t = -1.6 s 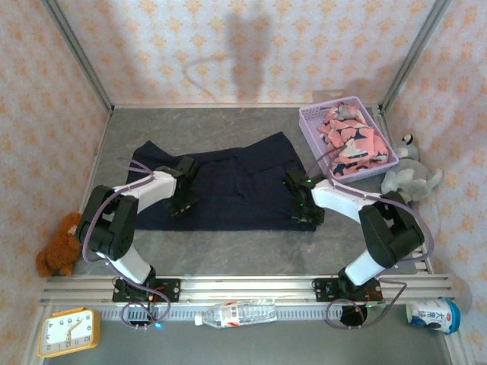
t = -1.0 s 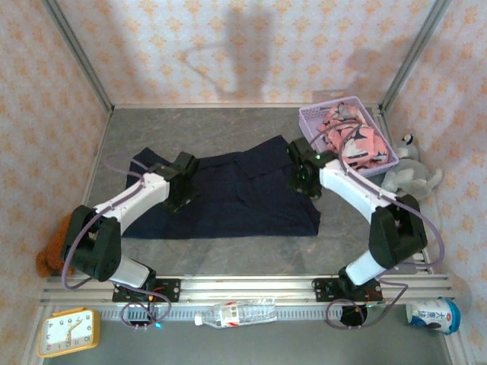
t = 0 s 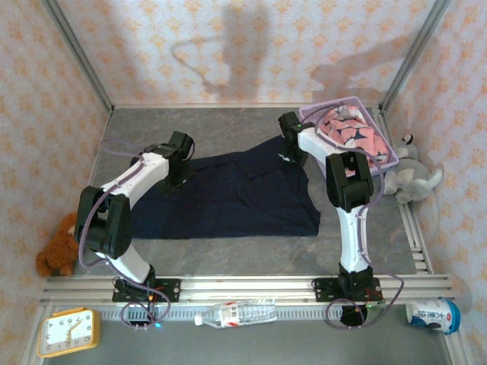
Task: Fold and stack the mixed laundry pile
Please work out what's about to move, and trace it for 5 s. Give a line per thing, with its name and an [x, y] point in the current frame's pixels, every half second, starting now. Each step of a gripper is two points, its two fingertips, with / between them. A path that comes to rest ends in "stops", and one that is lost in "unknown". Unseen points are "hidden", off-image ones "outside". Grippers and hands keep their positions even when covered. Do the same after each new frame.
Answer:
robot's left gripper: [170, 191]/[186, 177] [157, 187]/[173, 174] [135, 167]/[151, 154] [140, 158]/[152, 148] [148, 155]/[148, 155] [144, 144]/[144, 144] [139, 152]/[139, 152] [133, 169]/[133, 169] [132, 186]/[145, 176] [154, 187]/[161, 182] [146, 179]/[153, 174]
robot's right gripper: [288, 159]/[295, 162] [292, 159]/[292, 159] [292, 156]/[294, 156] [292, 155]/[294, 155] [290, 149]/[292, 149] [291, 141]/[291, 141] [306, 135]/[306, 135] [313, 185]/[315, 186] [298, 175]/[310, 180] [291, 176]/[298, 179] [288, 157]/[295, 161]

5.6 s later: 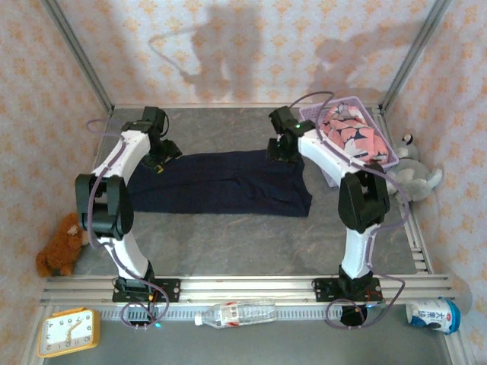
dark navy shirt: [217, 182] [217, 182] [217, 183] [217, 184] [217, 185] [216, 185] [217, 190] [218, 190] [227, 188] [235, 186] [241, 185]
robot's left gripper: [161, 168]/[175, 158] [170, 196]/[184, 186] [169, 200]/[182, 190] [168, 204]/[182, 195] [170, 205]/[181, 197] [184, 204]/[184, 204] [219, 209]/[221, 209] [188, 188]/[188, 188] [196, 202]/[196, 202] [226, 204]/[230, 202] [210, 208]/[219, 205]
robot's right gripper: [273, 156]/[284, 158] [249, 192]/[259, 191] [252, 194]/[252, 194] [245, 194]/[245, 194] [247, 196]/[258, 196] [264, 185]/[274, 187] [261, 146]/[272, 148] [263, 166]/[272, 170] [261, 155]/[268, 159] [258, 141]/[267, 145] [275, 162]/[286, 166]

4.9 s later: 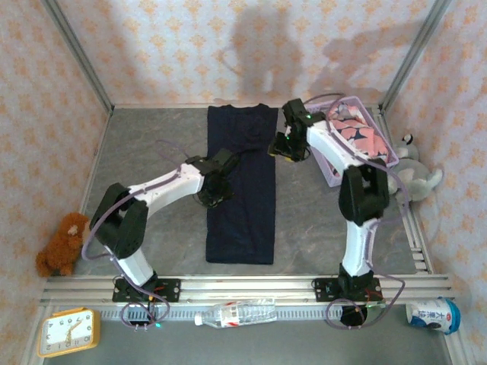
robot's left gripper: [215, 203]/[224, 199] [201, 231]/[210, 229] [207, 242]/[209, 241] [201, 245]/[202, 245] [193, 248]/[202, 245] [194, 255]/[206, 251] [202, 257]/[213, 252] [204, 258]/[212, 255] [206, 257]/[211, 255] [213, 250]/[219, 248] [202, 251]/[217, 244]
robot's right gripper: [273, 154]/[285, 158] [259, 203]/[269, 205] [260, 199]/[267, 202] [259, 196]/[266, 199] [263, 197]/[275, 202] [274, 236]/[287, 240] [268, 244]/[278, 247] [274, 246]/[278, 247] [272, 246]/[274, 246] [264, 244]/[264, 244] [264, 244]/[264, 244]

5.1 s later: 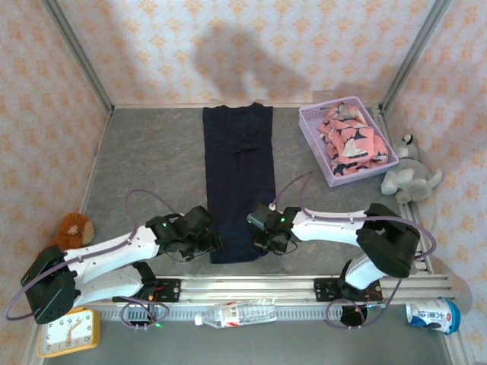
dark navy shirt: [240, 183] [240, 183] [240, 180] [238, 165] [239, 157] [239, 154] [240, 151] [237, 159] [235, 167] [232, 170] [231, 170]
robot's left gripper: [201, 252]/[217, 245] [207, 254]/[216, 251] [214, 250]/[214, 250] [209, 210]/[209, 210] [205, 181]/[205, 181] [210, 160]/[218, 154] [204, 156]/[215, 149] [217, 192]/[223, 188] [212, 206]/[221, 202] [193, 217]/[211, 209] [189, 230]/[204, 223]
robot's right gripper: [264, 244]/[264, 244] [263, 244]/[263, 244] [263, 243]/[263, 243] [258, 206]/[258, 206] [264, 173]/[264, 173] [262, 146]/[270, 155] [259, 138]/[270, 145] [262, 184]/[268, 188] [260, 197]/[267, 201] [256, 206]/[270, 212] [261, 216]/[270, 219]

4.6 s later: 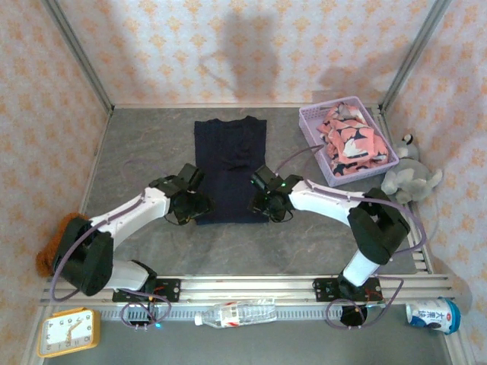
dark navy shirt: [231, 171] [230, 170] [230, 169] [231, 167] [234, 166] [237, 166] [226, 181] [224, 184] [225, 172] [227, 165] [227, 163]
robot's left gripper: [191, 217]/[210, 209] [189, 229]/[204, 222] [187, 224]/[201, 217] [190, 224]/[200, 218] [192, 221]/[200, 216] [202, 207]/[202, 207] [192, 233]/[192, 233] [185, 229]/[185, 229] [189, 192]/[189, 192] [188, 161]/[188, 161] [180, 143]/[194, 132]
robot's right gripper: [256, 208]/[271, 214] [263, 216]/[269, 219] [261, 213]/[261, 213] [261, 213]/[261, 213] [261, 214]/[261, 214] [261, 214]/[261, 214] [259, 227]/[259, 227] [256, 227]/[256, 227] [262, 186]/[262, 186] [252, 141]/[252, 141] [244, 111]/[260, 122]

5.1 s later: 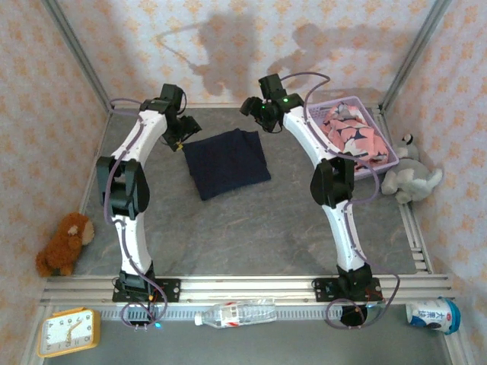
dark navy shirt: [227, 163] [227, 173] [227, 182] [227, 187] [227, 187] [227, 188] [231, 190] [234, 193] [236, 198] [236, 196] [240, 196]
robot's left gripper: [181, 145]/[195, 133] [206, 173]/[215, 168] [203, 201]/[212, 196] [190, 202]/[201, 198] [185, 211]/[192, 208] [185, 212]/[193, 209] [185, 212]/[193, 209] [186, 210]/[193, 207] [186, 206]/[196, 203] [192, 206]/[202, 201] [202, 199]/[208, 197]
robot's right gripper: [244, 113]/[260, 123] [258, 157]/[266, 161] [256, 185]/[261, 187] [254, 187]/[265, 191] [249, 163]/[259, 167] [253, 162]/[259, 164] [256, 166]/[256, 166] [275, 179]/[275, 179] [280, 184]/[282, 186] [273, 174]/[279, 176] [279, 201]/[279, 201]

